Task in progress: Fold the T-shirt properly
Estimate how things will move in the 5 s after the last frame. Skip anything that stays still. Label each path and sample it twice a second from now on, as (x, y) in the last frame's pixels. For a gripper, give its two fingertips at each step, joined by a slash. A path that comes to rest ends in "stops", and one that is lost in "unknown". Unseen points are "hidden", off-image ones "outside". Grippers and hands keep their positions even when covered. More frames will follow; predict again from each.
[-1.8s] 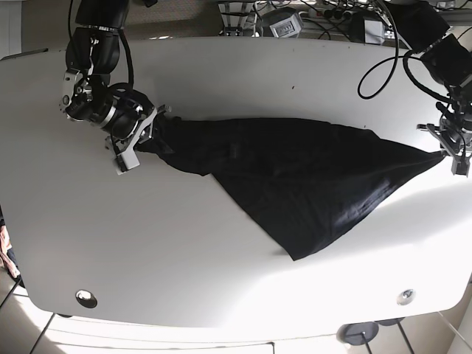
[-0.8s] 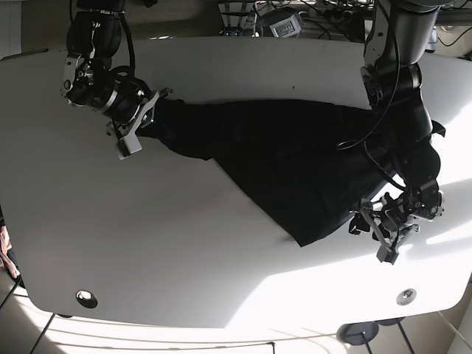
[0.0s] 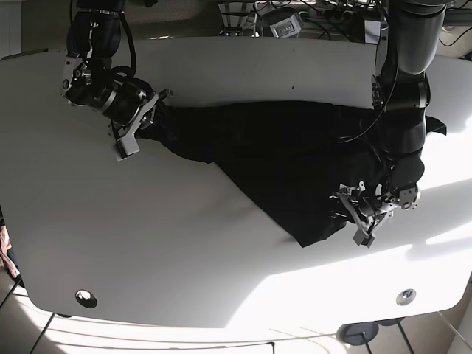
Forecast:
black printed T-shirt: (298, 155) (297, 156) (288, 238) (285, 287) (303, 204) (302, 176) (296, 161) (296, 161) (296, 160) (261, 212) (225, 263)
robot's left gripper: (349, 217)/(330, 211) (331, 212)/(330, 212) (368, 258)/(366, 258) (424, 340)/(423, 340) (416, 215)/(415, 215) (415, 182)/(414, 182) (415, 179)/(414, 178) (415, 176)/(413, 175) (414, 176)/(413, 176) (385, 256)/(384, 255) outside
robot's right gripper: (175, 140)/(173, 141) (175, 143)/(173, 144) (149, 221)/(147, 222) (142, 339)/(139, 341) (176, 173)/(174, 175) (216, 116)/(195, 138) (186, 105)/(162, 116) (156, 83)/(132, 87) (175, 84)/(174, 85) (130, 164)/(129, 165) (67, 292)/(66, 292)

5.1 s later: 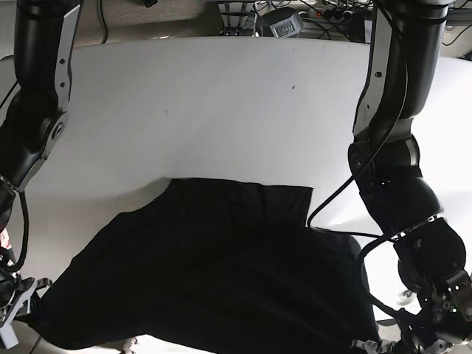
black printed T-shirt: (218, 274) (233, 239) (250, 194) (264, 155) (269, 148) (271, 145) (271, 145) (271, 145) (264, 145) stops
robot's left gripper: outside (402, 327)/(401, 327) (405, 183)/(404, 183) (415, 141)/(414, 141) (416, 129)/(415, 129) (420, 139)/(397, 132) (420, 141)/(397, 135) (432, 161)/(409, 155) (458, 179)/(425, 194) (435, 159)/(405, 167) (398, 177)/(389, 179)
robot's right gripper: (52, 321)/(51, 321) (60, 310)/(59, 310) (101, 136)/(100, 136) (117, 92)/(116, 93) (130, 71)/(117, 75) (140, 155)/(106, 162) (176, 210)/(148, 208) (182, 203)/(172, 202) (169, 201)/(168, 201) (166, 201)/(165, 201) (166, 197)/(165, 197)

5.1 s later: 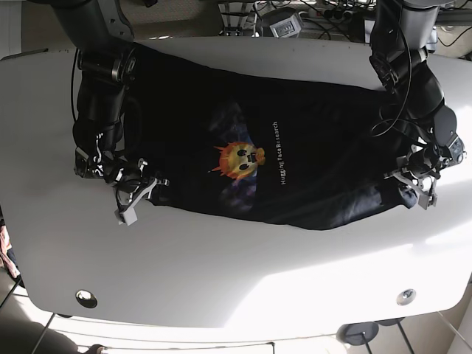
black printed T-shirt: (260, 145) (251, 151) (233, 294) (249, 279) (248, 188) (247, 166) (246, 165) (245, 161) (245, 161) (245, 157) (245, 134)
robot's left gripper: (396, 178)/(394, 178) (398, 219)/(397, 219) outside (398, 295)/(397, 295) (399, 163)/(397, 163) (424, 166)/(396, 156) (409, 186)/(381, 173) (412, 194)/(384, 181) (396, 172)/(374, 163) (402, 153)/(382, 145) (423, 102)/(401, 92)
robot's right gripper: (166, 197)/(165, 197) (137, 205)/(136, 206) outside (101, 267)/(99, 267) (133, 129)/(131, 130) (142, 93)/(115, 105) (154, 96)/(128, 110) (169, 47)/(146, 67) (151, 79)/(132, 90) (146, 85)/(142, 87) (117, 78)/(114, 79)

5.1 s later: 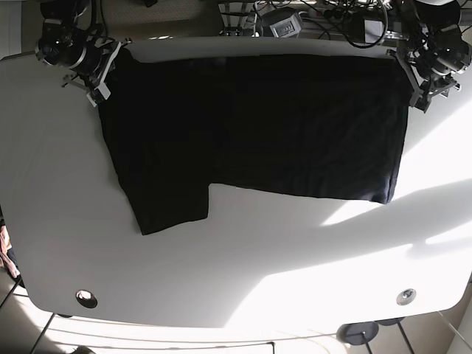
black printed T-shirt: (246, 130) (240, 122) (240, 122) (240, 122) (240, 122) (240, 122) (240, 122) (240, 125) (244, 135) (245, 119) (246, 117)
robot's left gripper: (421, 91)/(398, 81) (424, 104)/(400, 92) (399, 170)/(375, 158) (377, 191)/(354, 183) (385, 192)/(361, 184) (409, 208)/(377, 213) (397, 189)/(367, 193) (372, 188)/(371, 188) (394, 188)/(393, 188) (394, 145)/(393, 145) (409, 156)/(385, 146)
robot's right gripper: (117, 77)/(114, 79) (108, 81)/(100, 85) (128, 116)/(98, 126) (123, 168)/(94, 172) (134, 183)/(107, 185) (127, 179)/(125, 179) (127, 179)/(126, 179) (125, 185)/(124, 185) (101, 187)/(99, 188) (112, 135)/(110, 136) (126, 148)/(86, 154)

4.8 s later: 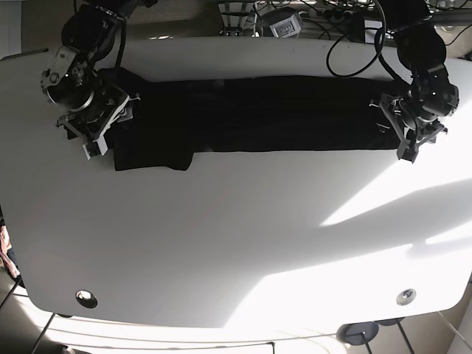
black printed T-shirt: (246, 117) (245, 118) (243, 118) (244, 117) (247, 115) (246, 123) (245, 132) (244, 139) (244, 139) (241, 140) (220, 142)
robot's left gripper: (406, 140)/(382, 131) (388, 141)/(365, 130) (384, 129)/(362, 119) (385, 129)/(363, 119) (385, 130)/(363, 120) (385, 130)/(363, 120) (379, 146)/(358, 136) (406, 144)/(386, 142) (409, 128)/(391, 132) (379, 130)/(376, 131) (298, 146)/(294, 144)
robot's right gripper: (127, 127)/(100, 134) (139, 170)/(107, 170) (125, 171)/(123, 171) (110, 129)/(109, 129) (139, 133)/(103, 142) (160, 120)/(131, 129) (138, 145)/(133, 146) (129, 146)/(123, 147) (129, 146)/(123, 147) (133, 146)/(126, 147) (134, 147)/(128, 148)

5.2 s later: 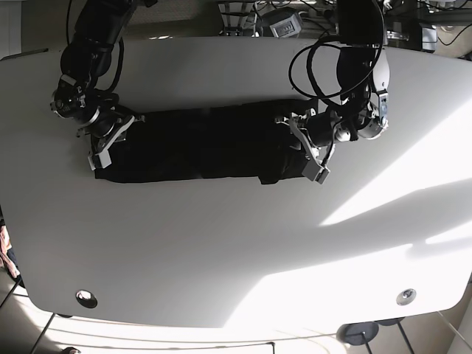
black printed T-shirt: (207, 143) (206, 142) (204, 141) (203, 140) (204, 139) (204, 140) (215, 148) (225, 153) (225, 153) (232, 151) (234, 151)
robot's left gripper: (274, 151)/(270, 150) (242, 159)/(224, 155) (289, 187)/(270, 185) (297, 156)/(292, 153) (286, 144)/(282, 142) (282, 150)/(278, 149) (250, 158)/(246, 158) (245, 157)/(241, 156) (260, 171)/(256, 170) (351, 181)/(347, 180) (255, 147)/(251, 143)
robot's right gripper: (134, 147)/(128, 147) (134, 147)/(128, 147) (120, 157)/(99, 159) (86, 146)/(67, 136) (119, 154)/(102, 145) (119, 144)/(117, 144) (195, 152)/(192, 153) (243, 169)/(241, 171) (245, 174)/(211, 196) (229, 143)/(197, 167) (202, 180)/(200, 182)

